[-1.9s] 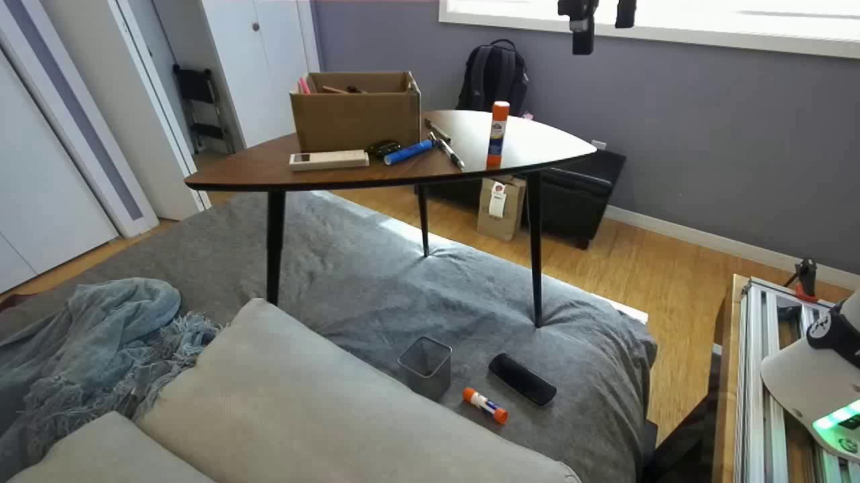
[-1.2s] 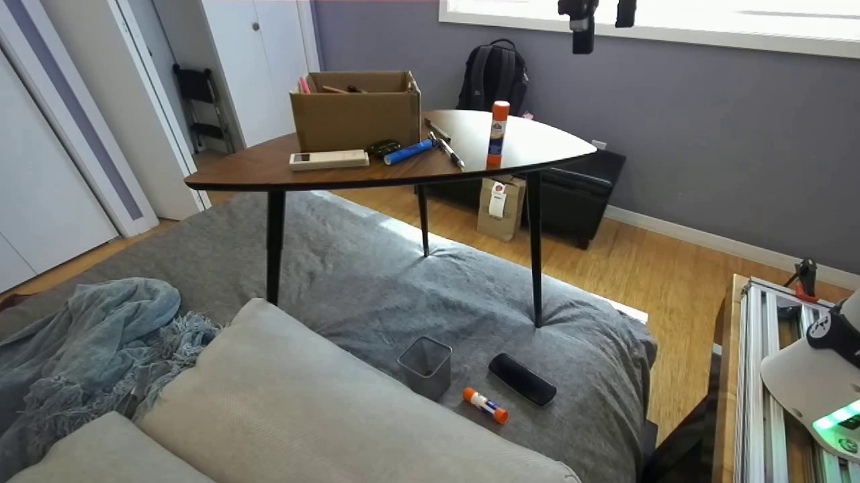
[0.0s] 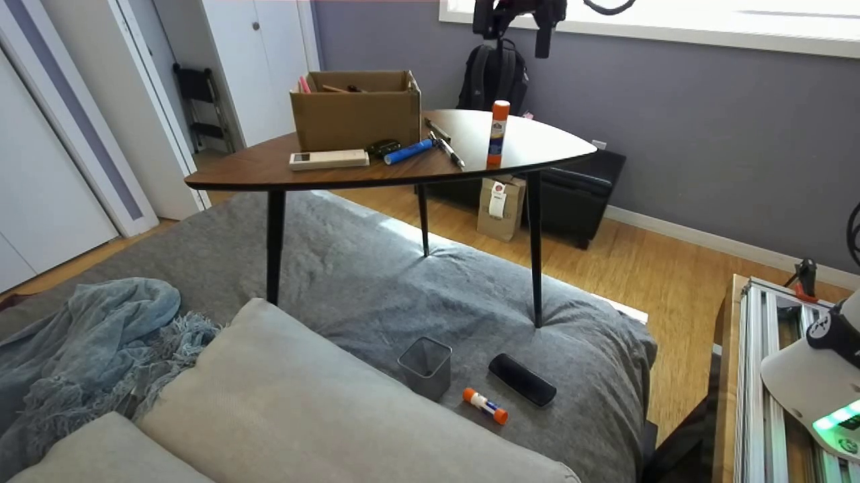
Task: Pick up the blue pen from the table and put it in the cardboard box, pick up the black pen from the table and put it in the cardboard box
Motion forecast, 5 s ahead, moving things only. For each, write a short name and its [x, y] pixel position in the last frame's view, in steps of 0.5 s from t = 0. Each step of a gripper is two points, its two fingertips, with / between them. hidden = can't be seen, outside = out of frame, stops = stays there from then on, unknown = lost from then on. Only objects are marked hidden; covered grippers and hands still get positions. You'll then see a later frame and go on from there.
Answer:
white and dark blue pen: [449, 150] [449, 150] [449, 150] [449, 150] [449, 150] [449, 150] [450, 150] [451, 146] [454, 135] [460, 115] [465, 96]
gripper: [540, 59]/[497, 69] [501, 69]/[461, 79] [481, 96]/[445, 104] [479, 106]/[443, 115] [481, 124]/[445, 134] [475, 144]/[443, 153] [459, 150]/[446, 153] [456, 152]/[447, 155] [453, 146]/[448, 147] [462, 116]/[456, 117] [467, 95]/[462, 95]

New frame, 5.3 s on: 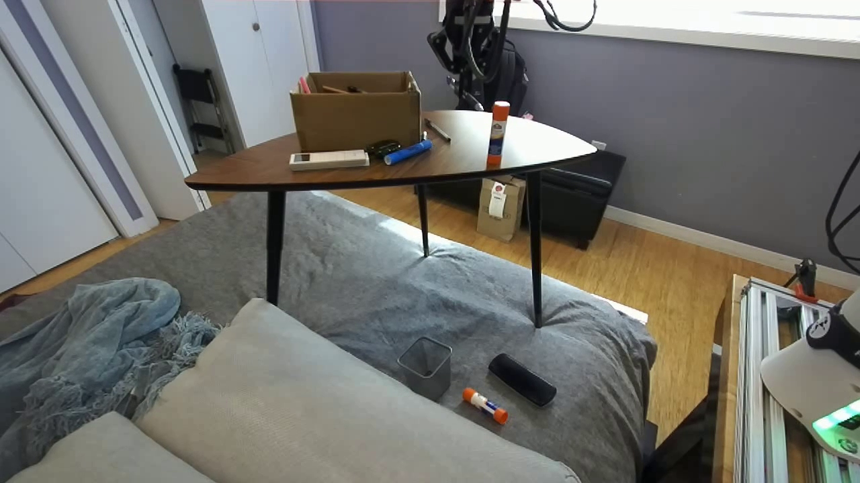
white and dark blue pen: [465, 94] [446, 68] [427, 42] [407, 58] [402, 76] [402, 89] hidden hidden hidden hidden hidden
gripper: [465, 94]/[460, 95] [449, 56]/[443, 56] [429, 44]/[424, 42] [408, 61]/[403, 59] [398, 73]/[394, 71] [407, 75]/[390, 70] [422, 65]/[384, 53] [445, 62]/[404, 59] [459, 70]/[419, 73] [469, 87]/[431, 90] [482, 105]/[446, 109]

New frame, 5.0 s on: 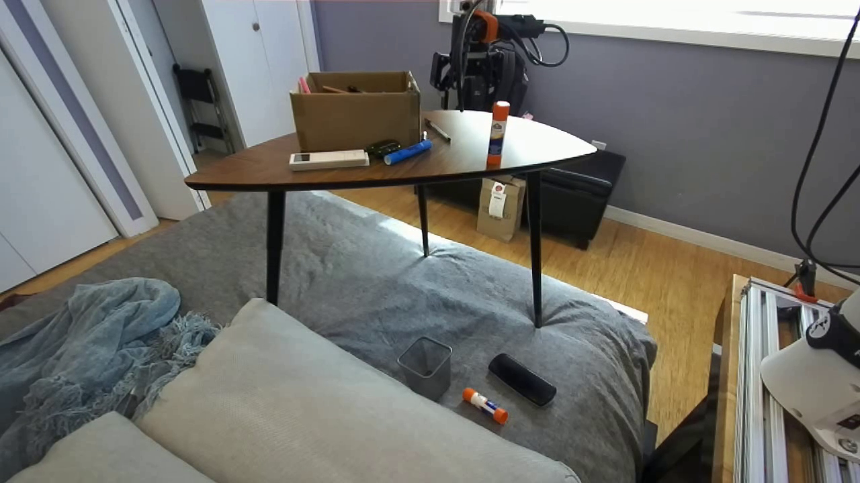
black pen: [438, 130] [438, 130] [438, 130] [438, 130] [438, 130] [442, 130] [446, 120] [443, 92] [421, 49] [394, 48] [392, 76]
gripper: [482, 105]/[446, 109] [480, 110]/[445, 114] [468, 125]/[441, 130] [464, 123]/[435, 127] [461, 129]/[435, 133] [453, 129]/[441, 131] [451, 129]/[448, 129] [447, 94]/[443, 94] [422, 50]/[419, 49] [396, 52]/[392, 50] [398, 66]/[387, 60]

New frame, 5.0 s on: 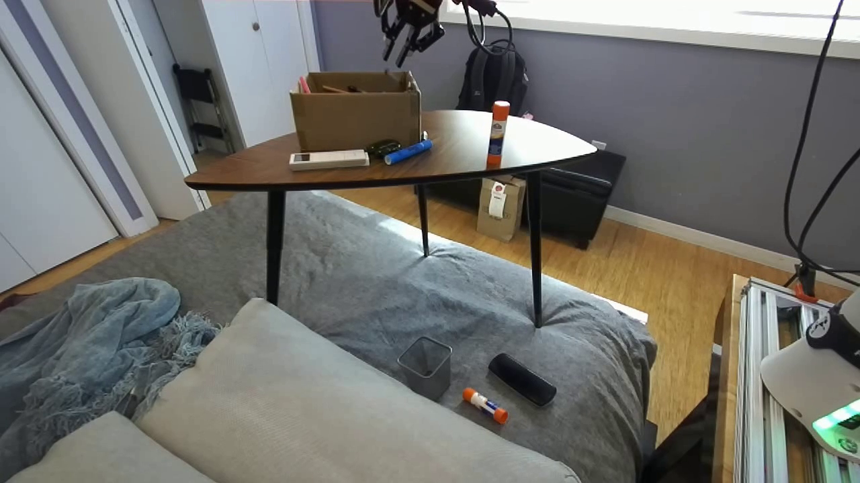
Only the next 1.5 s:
gripper: [398, 66]/[387, 60] [409, 56]/[377, 41] [423, 32]/[382, 24] [460, 27]/[423, 40]

